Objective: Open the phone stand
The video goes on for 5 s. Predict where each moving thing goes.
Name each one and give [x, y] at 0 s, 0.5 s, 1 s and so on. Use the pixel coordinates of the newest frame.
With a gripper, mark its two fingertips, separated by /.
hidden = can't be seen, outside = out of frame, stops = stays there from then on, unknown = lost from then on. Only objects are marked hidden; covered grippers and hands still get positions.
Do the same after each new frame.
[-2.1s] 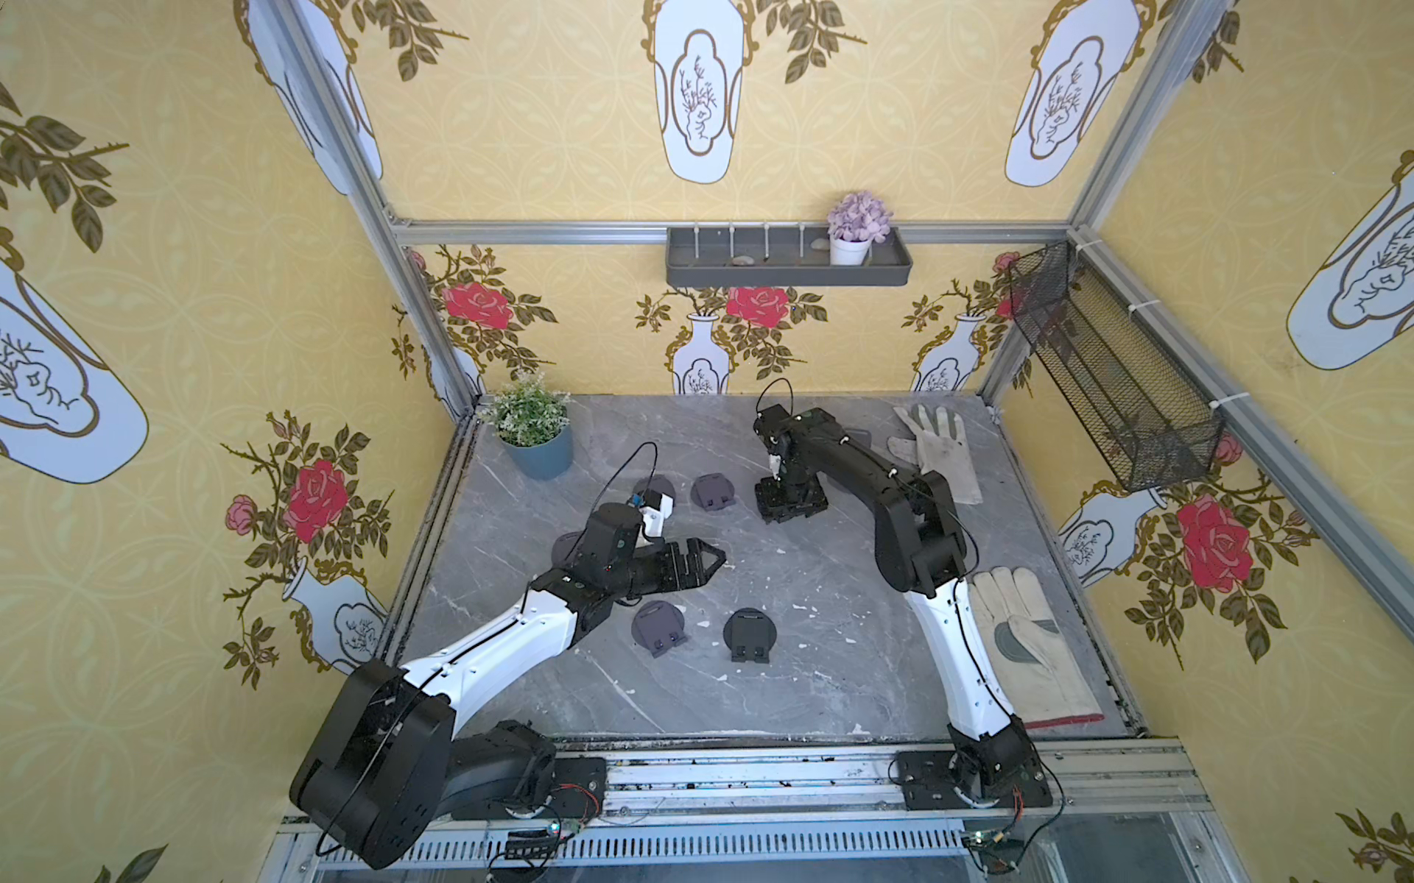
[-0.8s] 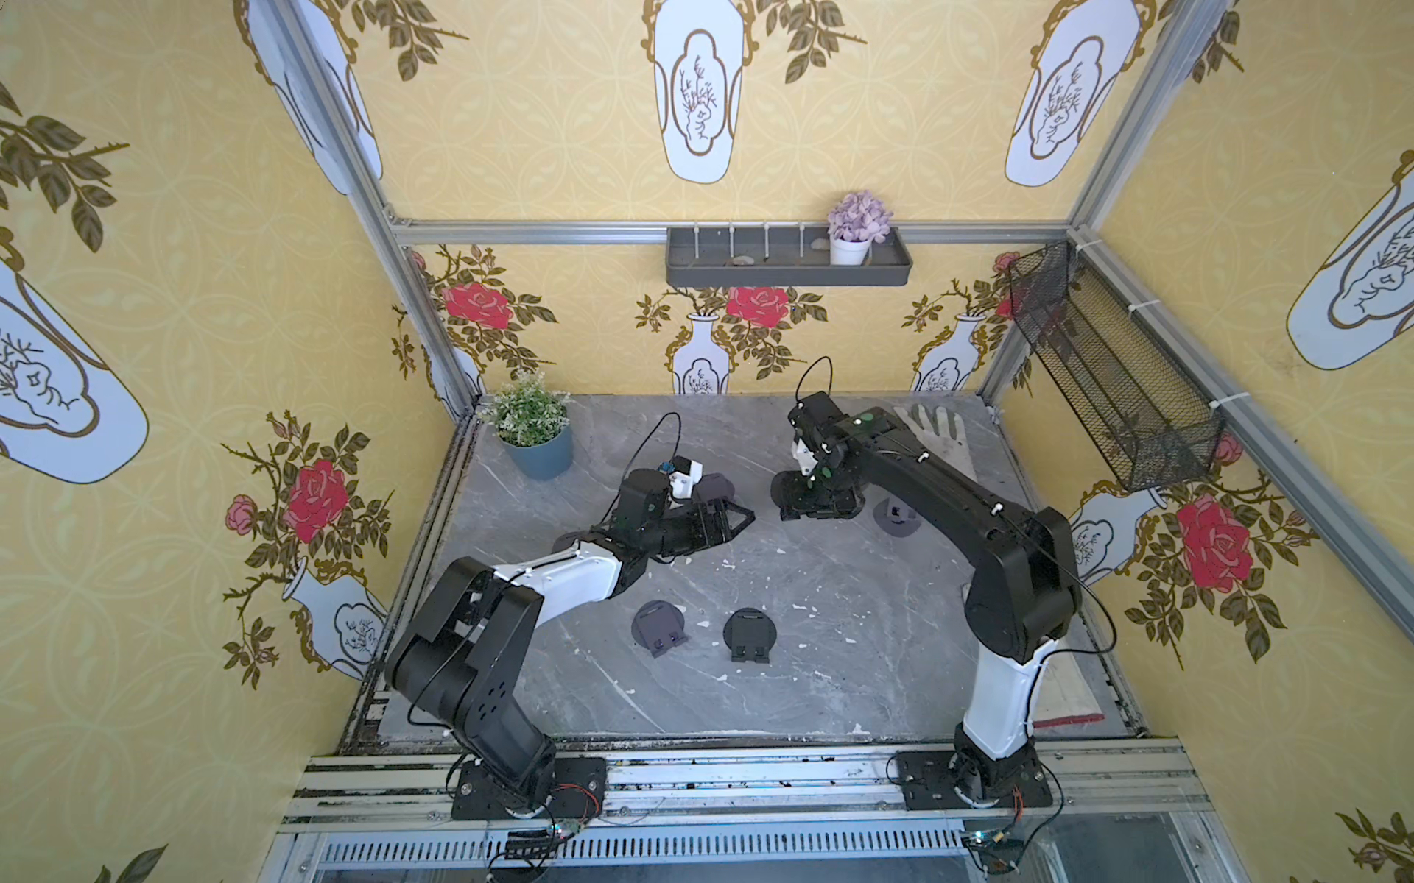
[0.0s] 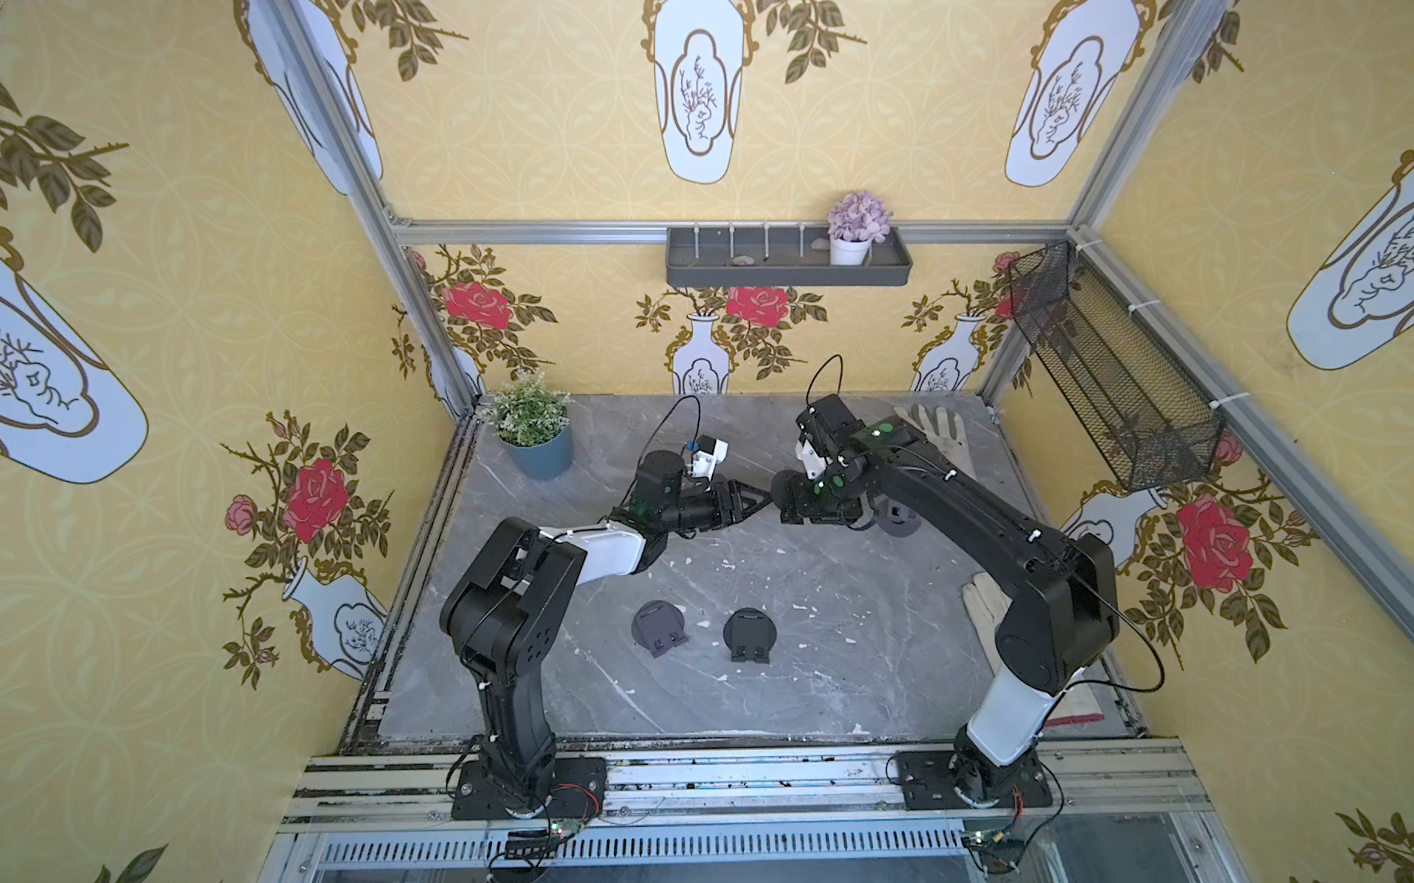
dark grey phone stand: [787, 488] [778, 483] [773, 479] [770, 486] [760, 497] [759, 502] [760, 506] [759, 513] [758, 514] [762, 506] [771, 494]
robot's left gripper: [758, 504]/[772, 498] [763, 501]/[773, 497] [771, 496]/[772, 496] [765, 504]/[765, 504] [750, 518]/[750, 519] [742, 506]/[743, 506] [741, 513]/[742, 514] [739, 524]/[740, 524] [740, 522]/[740, 522] [742, 515]/[743, 515] [754, 508]/[754, 508]
robot's right gripper: [784, 519]/[816, 519] [775, 515]/[806, 514] [770, 511]/[801, 510] [772, 517]/[803, 516] [769, 519]/[799, 517] [753, 516]/[803, 514] [754, 490]/[802, 492] [740, 489]/[786, 491] [737, 496]/[770, 497] [743, 484]/[771, 484] [756, 475]/[787, 472]

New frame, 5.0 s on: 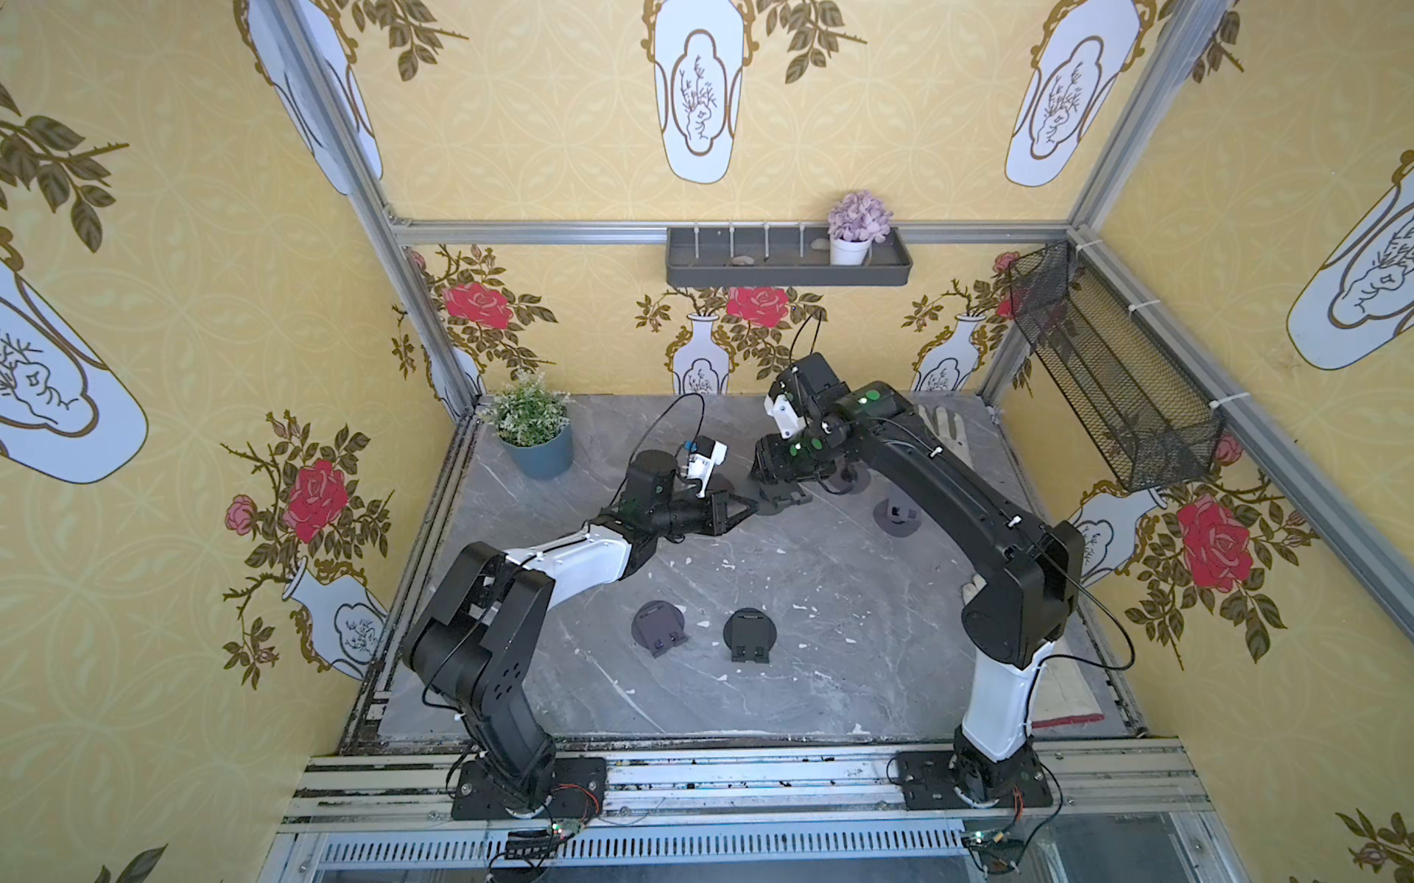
robot's right gripper: [756, 475]/[787, 472] [763, 463]/[795, 461] [769, 463]/[800, 460] [769, 468]/[801, 464] [769, 476]/[801, 473] [759, 494]/[811, 490] [747, 471]/[797, 470] [746, 461]/[778, 460] [749, 479]/[783, 472] [754, 480]/[787, 474] [743, 477]/[798, 469]

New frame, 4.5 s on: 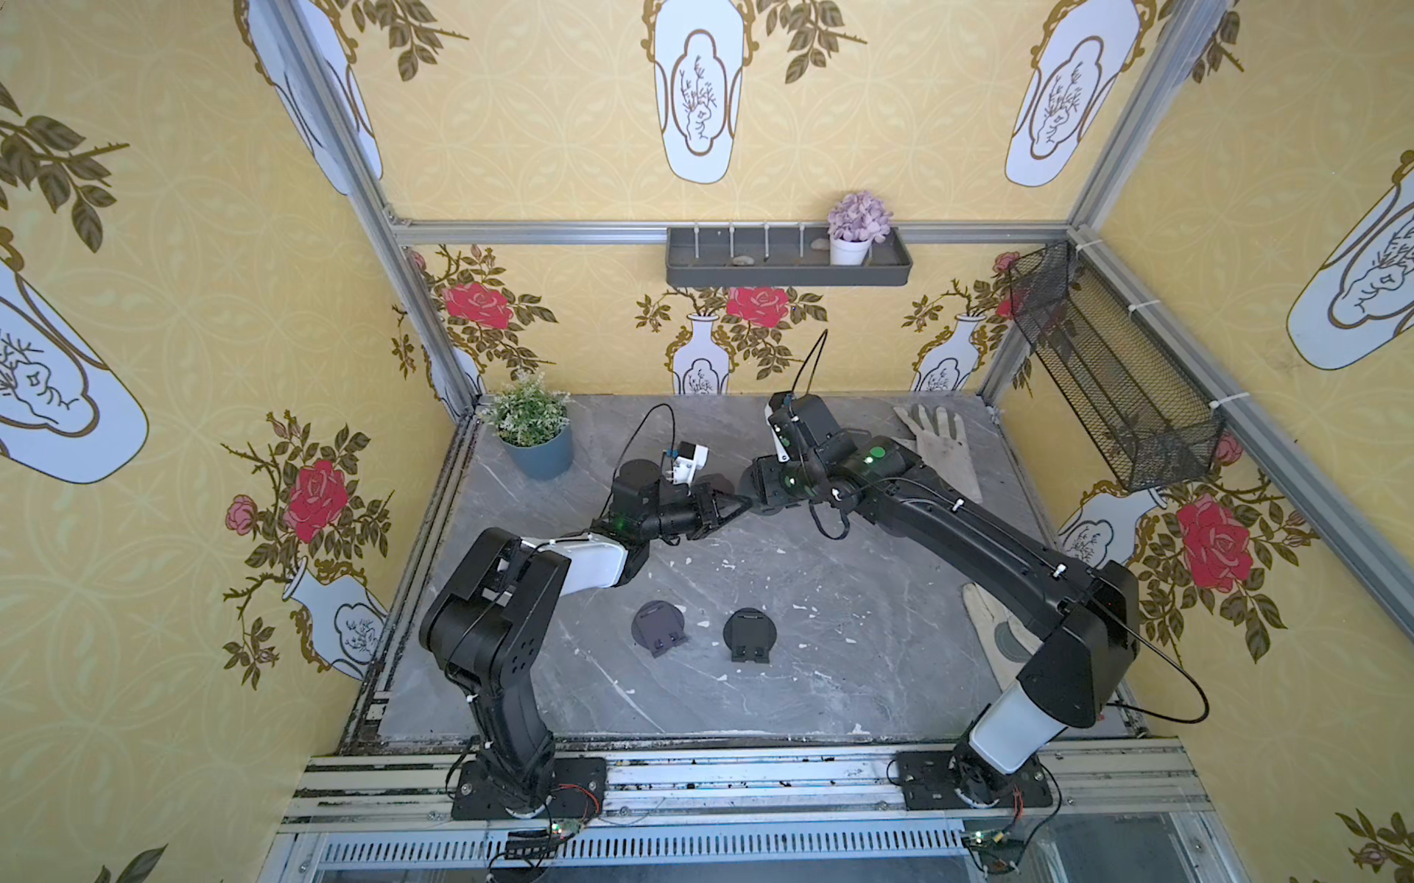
robot's right gripper: [754, 480]/[787, 474] [743, 477]/[798, 469] [735, 453]/[783, 454] [728, 450]/[769, 447] [740, 452]/[770, 449] [754, 461]/[787, 456] [760, 465]/[795, 459] [762, 470]/[797, 464] [761, 461]/[796, 455] [756, 447]/[808, 443] [730, 458]/[779, 451]

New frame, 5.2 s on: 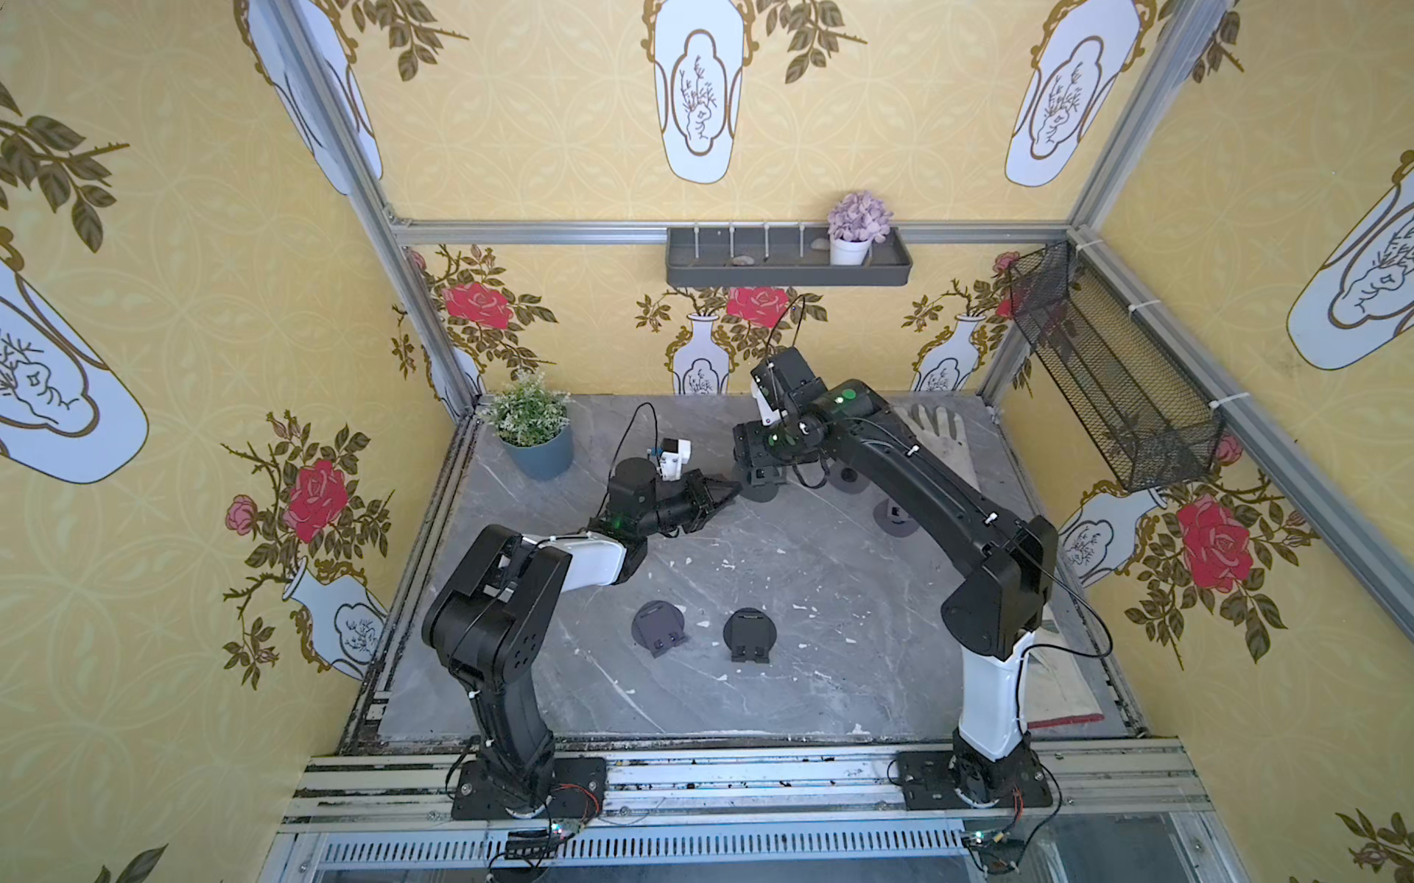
dark grey phone stand: [758, 472] [758, 470] [774, 457] [783, 453] [787, 467] stops
robot's left gripper: [741, 488]/[741, 487] [741, 487]/[741, 486] [719, 495]/[743, 473] [697, 519]/[727, 501] [691, 528]/[722, 510] [690, 533]/[721, 515] [677, 526]/[711, 510] [650, 528]/[688, 513] [635, 551]/[674, 534] stops
robot's right gripper: [736, 456]/[778, 450] [748, 455]/[781, 452] [770, 440]/[801, 440] [772, 432]/[802, 432] [768, 449]/[799, 449] [765, 440]/[812, 440] [743, 418]/[794, 413] [701, 452]/[750, 442] [693, 488]/[738, 476] [696, 511]/[737, 499] [703, 509]/[729, 501]

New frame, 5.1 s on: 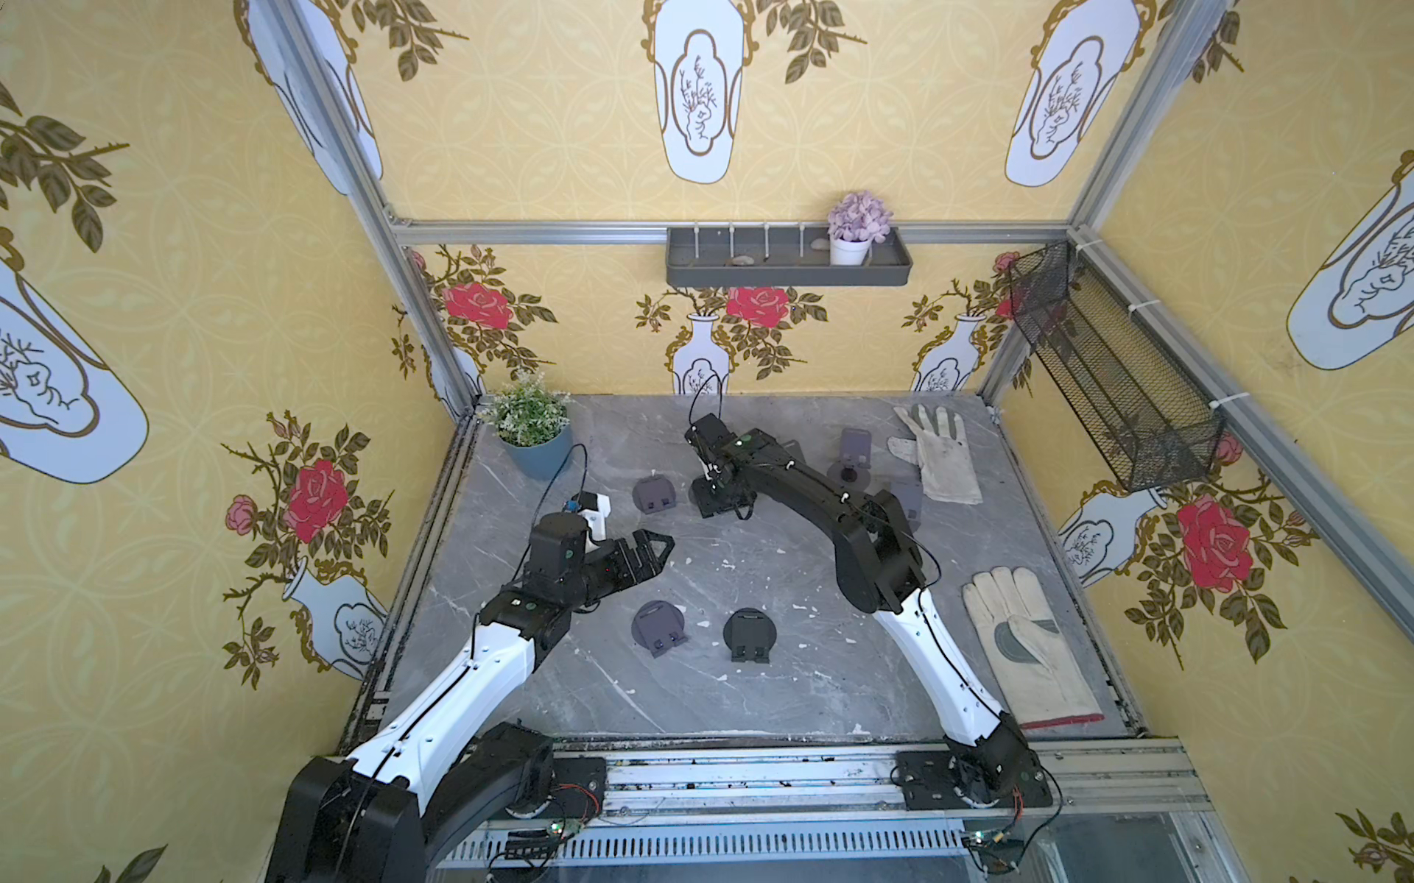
purple phone stand: [709, 492] [720, 492] [746, 494] [766, 494] [768, 493] [760, 492] [753, 491] [747, 490] [724, 497] [728, 509] [733, 520]
robot's left gripper: [633, 559]/[672, 542] [642, 553]/[680, 534] [679, 524]/[703, 505] [738, 500]/[747, 494] [746, 499]/[754, 493] [753, 503]/[753, 503] [749, 500]/[750, 500] [731, 511]/[732, 511] [710, 516]/[711, 517] [711, 526]/[712, 527] [713, 538]/[714, 539]
robot's right gripper: [705, 508]/[730, 501] [714, 508]/[741, 501] [739, 514]/[769, 510] [760, 513]/[790, 511] [760, 508]/[790, 506] [753, 507]/[783, 504] [755, 505]/[786, 502] [754, 507]/[784, 503] [740, 509]/[793, 504] [733, 498]/[781, 493] [717, 500]/[759, 493]

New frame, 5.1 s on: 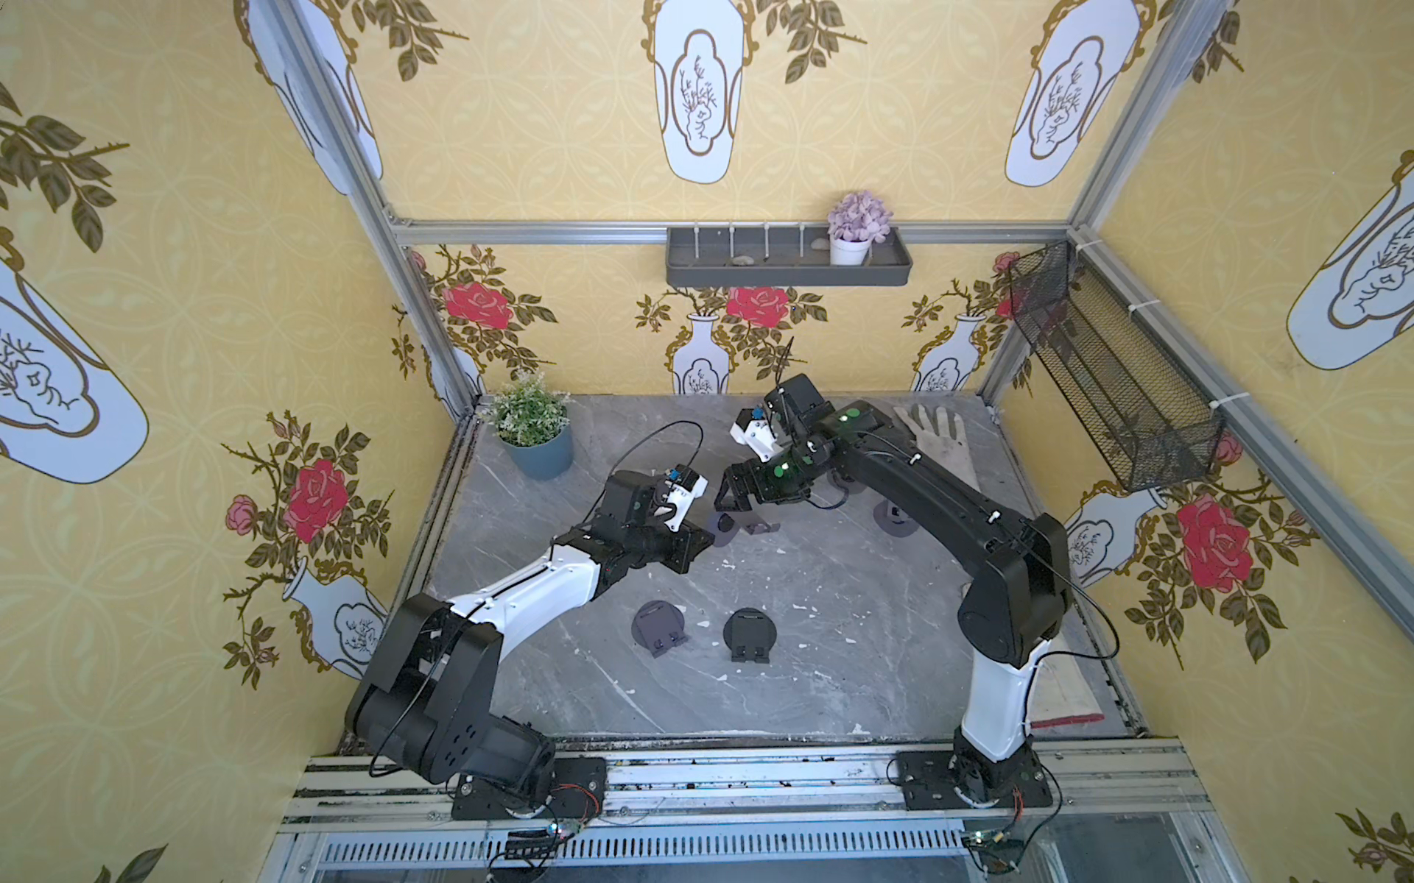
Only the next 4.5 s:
purple phone stand: [734, 523] [734, 522] [732, 521] [736, 514] [753, 497] [761, 475] [758, 470] [750, 474] stops
robot's left gripper: [713, 539]/[714, 539] [713, 537]/[714, 538] [715, 538]/[716, 539] [720, 534]/[721, 535] [742, 522]/[743, 522] [725, 519]/[726, 519] [717, 495]/[737, 495] [719, 489]/[736, 493] [735, 484]/[737, 484] [730, 486]/[732, 486]
robot's right gripper: [717, 507]/[758, 500] [718, 520]/[751, 515] [714, 519]/[741, 514] [721, 512]/[748, 506] [738, 491]/[768, 483] [744, 466]/[776, 457] [743, 469]/[773, 463] [732, 472]/[759, 468] [728, 468]/[756, 463] [729, 457]/[759, 452]

